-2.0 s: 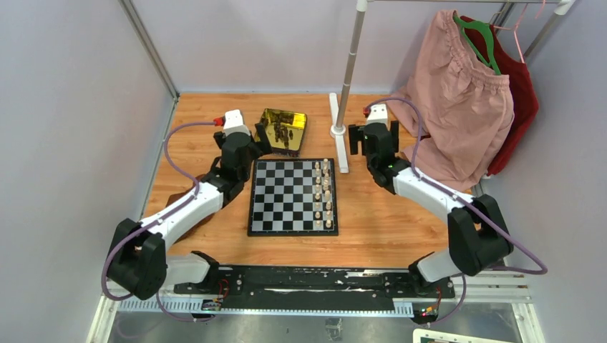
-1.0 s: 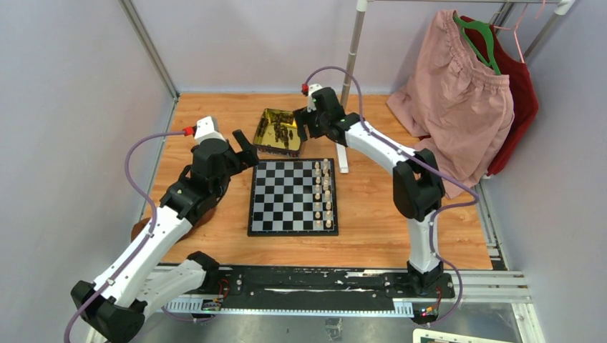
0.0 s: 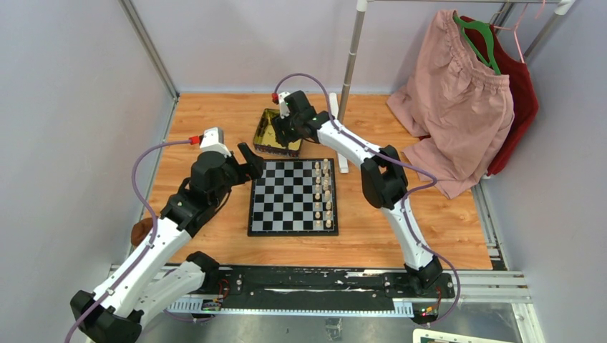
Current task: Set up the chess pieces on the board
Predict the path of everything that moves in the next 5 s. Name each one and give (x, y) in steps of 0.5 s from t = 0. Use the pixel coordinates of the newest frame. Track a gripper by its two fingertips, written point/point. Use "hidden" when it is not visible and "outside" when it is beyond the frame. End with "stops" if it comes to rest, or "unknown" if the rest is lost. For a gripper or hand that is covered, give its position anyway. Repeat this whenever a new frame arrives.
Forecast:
dark chess piece: hidden hidden (279, 135) (279, 135) hidden hidden hidden (265, 195) hidden hidden hidden
left gripper: (242, 144)/(209, 161) (243, 144)/(210, 161) (245, 145)/(211, 161) (242, 146)/(209, 162) (234, 148)/(198, 164) (226, 151)/(187, 166) (217, 155)/(178, 171) (216, 156)/(176, 172) (215, 159)/(175, 176) stops
right gripper: (283, 146)/(275, 128) (283, 145)/(276, 132) (284, 141)/(278, 134) (284, 138)/(280, 133) (284, 148)/(279, 143) (284, 159)/(278, 153) (275, 184)/(270, 179) (268, 194)/(263, 190) (261, 200)/(256, 194) stops

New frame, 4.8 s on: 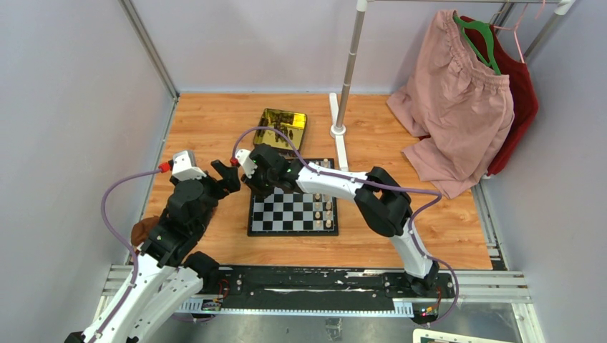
gold tin of dark chess pieces: (281, 131) (281, 131) (281, 131) (280, 132) (280, 132) (280, 132) (280, 135) (280, 138) (281, 133) (306, 142) (339, 151)
dark chess piece: (285, 134) (285, 134) hidden (285, 134) (285, 134) (285, 134) (284, 136) (284, 138) (284, 133) (309, 142) (342, 151)
left gripper: (215, 161)/(174, 178) (216, 161)/(175, 177) (214, 159)/(173, 176) (219, 158)/(176, 174) (221, 157)/(177, 173) (222, 156)/(178, 172) (224, 156)/(180, 171) (225, 156)/(180, 171) (222, 156)/(177, 171) (223, 169)/(190, 177) (226, 178)/(203, 182)
right gripper: (261, 198)/(255, 193) (261, 198)/(253, 192) (260, 170)/(246, 149) (285, 131)/(275, 108) (294, 138)/(287, 120) (297, 140)/(293, 127) (299, 141)/(302, 135) (301, 139)/(306, 136) (303, 134)/(308, 132) (329, 146)/(334, 144) (362, 157)/(368, 156)

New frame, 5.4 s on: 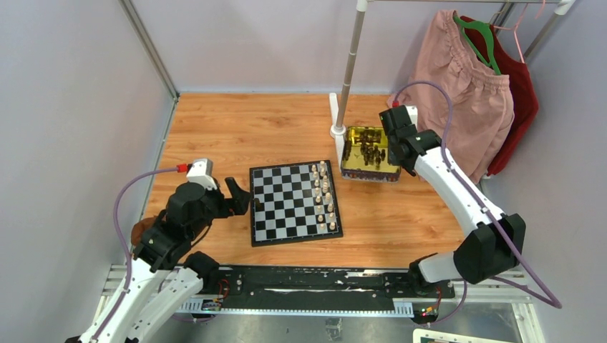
gold tin of dark chess pieces: (371, 153) (377, 161) stops
left gripper: (230, 178)/(209, 183) (229, 178)/(208, 182) (229, 177)/(208, 182) (226, 177)/(207, 182) (233, 187)/(218, 186) (245, 199)/(235, 191) (249, 204)/(243, 195) (249, 209)/(245, 200) (251, 206)/(248, 198) (254, 201)/(250, 193) (249, 197)/(246, 189)
right gripper: (394, 162)/(399, 162) (398, 166)/(403, 166) (398, 168)/(405, 169) (391, 162)/(401, 163) (371, 168)/(383, 168) (352, 184)/(363, 182) (344, 193)/(355, 190) (339, 199)/(348, 196) (337, 200)/(346, 197) (335, 199)/(343, 196) (329, 196)/(338, 193)

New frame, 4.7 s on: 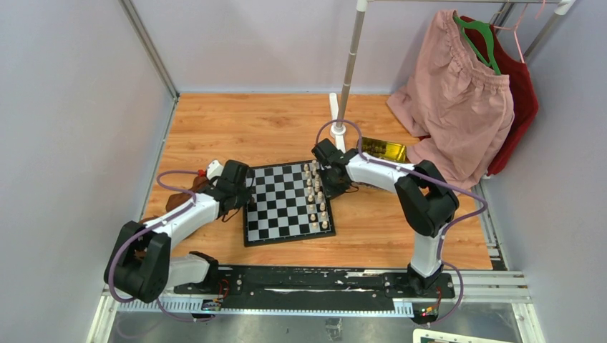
chessboard with white pieces: (288, 203) (287, 203) (286, 203) (286, 203) (286, 203) (286, 199) (284, 196) (281, 193) stops
dark chess piece: (252, 201) (251, 201) (250, 201) (250, 201) (250, 201) (252, 194) (251, 189) (248, 186) stops
left gripper: (252, 198)/(249, 190) (246, 195)/(243, 188) (242, 197)/(239, 189) (240, 199)/(237, 192) (244, 196)/(242, 189) (247, 185)/(245, 178) (248, 176)/(245, 170) (245, 170)/(242, 164) (241, 165)/(239, 158) (239, 154)/(230, 145) (229, 142)/(203, 121)
right gripper: (330, 196)/(339, 193) (329, 195)/(337, 193) (328, 195)/(337, 192) (328, 195)/(337, 192) (328, 195)/(337, 192) (328, 189)/(337, 187) (327, 183)/(336, 182) (324, 178)/(333, 176) (322, 173)/(331, 171) (325, 165)/(335, 162) (332, 154)/(350, 152)

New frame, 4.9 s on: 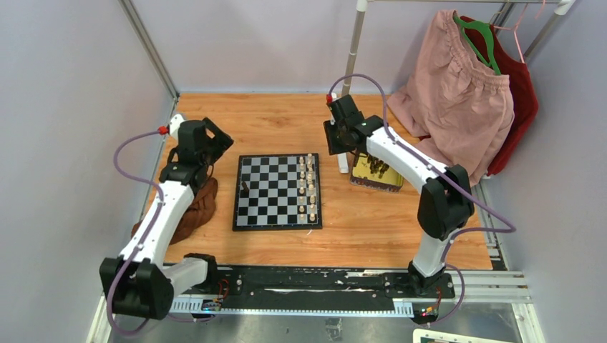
left gripper: (232, 141)/(208, 119) (210, 147)/(177, 129) (216, 170)/(193, 148) (230, 180)/(218, 163) (244, 189)/(242, 178) (246, 190)/(245, 180) (245, 190)/(246, 181) (244, 190)/(245, 181) (242, 189)/(243, 181) (240, 191)/(242, 183) (240, 194)/(242, 186)
right gripper: (331, 153)/(349, 151) (339, 160)/(358, 157) (357, 159)/(377, 160) stops

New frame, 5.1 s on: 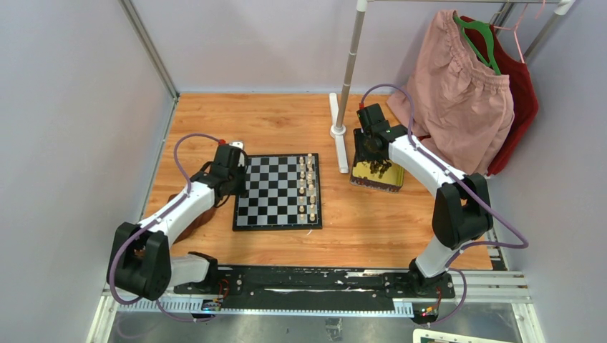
dark chess piece: (379, 164) (379, 164) (379, 164) (379, 164) (379, 164) (379, 164) (379, 164) (379, 164) (381, 158) (325, 129) (282, 133)
left gripper: (240, 194)/(242, 187) (240, 194)/(242, 187) (240, 194)/(242, 186) (239, 189)/(238, 172) (239, 184)/(234, 158) (238, 181)/(231, 149) (238, 181)/(231, 149) (238, 181)/(230, 149) (236, 181)/(229, 149) (232, 184)/(223, 153) (226, 188)/(214, 158)
right gripper: (358, 161)/(377, 162) (357, 162)/(377, 163) (357, 163)/(377, 164) (363, 162)/(380, 163) (369, 161)/(384, 162) (373, 161)/(386, 163) (375, 166)/(383, 167) (376, 166)/(382, 167) (381, 159)/(387, 160) (325, 131)/(329, 128) (282, 135)/(285, 130)

